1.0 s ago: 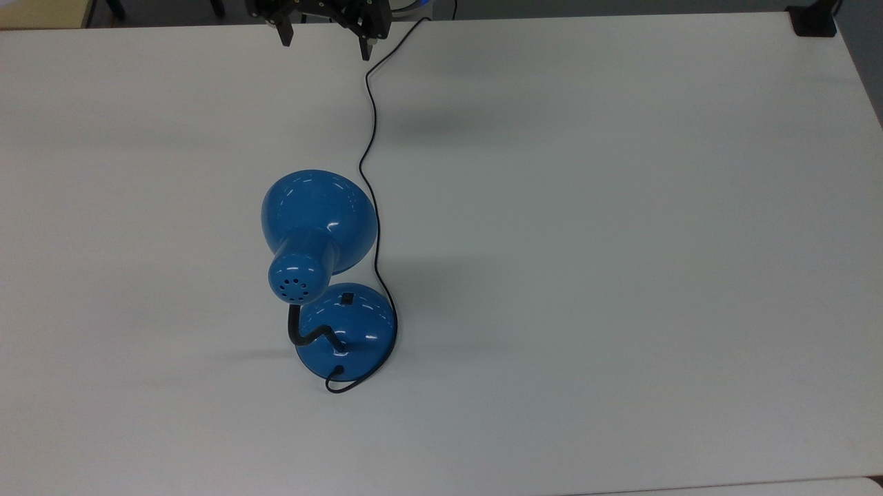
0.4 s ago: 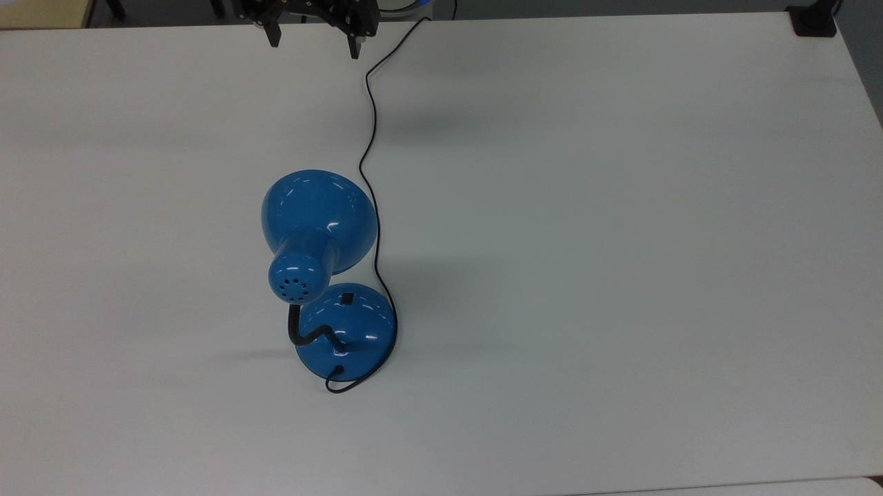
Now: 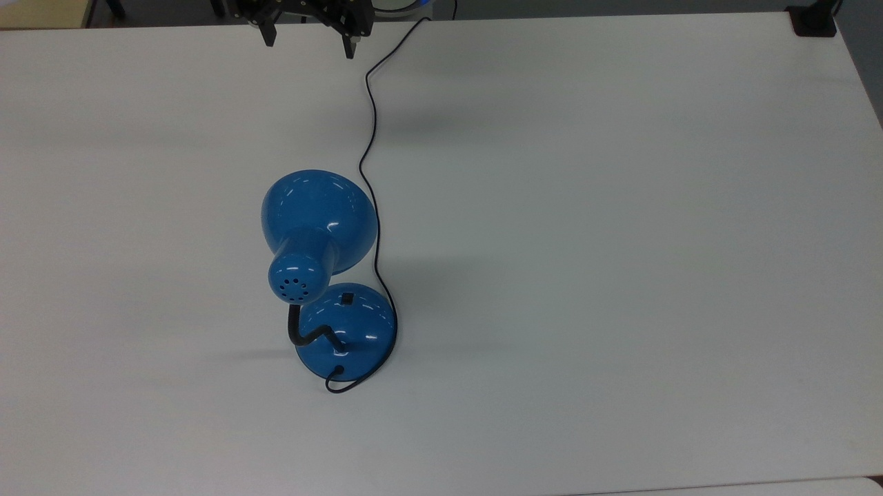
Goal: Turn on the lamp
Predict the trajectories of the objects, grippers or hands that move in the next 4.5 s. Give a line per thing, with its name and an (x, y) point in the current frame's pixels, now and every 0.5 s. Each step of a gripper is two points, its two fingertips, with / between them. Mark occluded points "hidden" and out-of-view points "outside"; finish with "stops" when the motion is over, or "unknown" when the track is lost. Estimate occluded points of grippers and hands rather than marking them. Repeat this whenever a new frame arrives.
gripper: (276, 41)/(347, 52) (282, 48)/(338, 53) (316, 91)/(317, 91) (319, 202)/(319, 202) (337, 260)/(337, 260) (351, 291)/(351, 291) (353, 305)/(353, 305) (355, 309)/(355, 309) (358, 254)/(359, 254) (333, 116)/(359, 117)

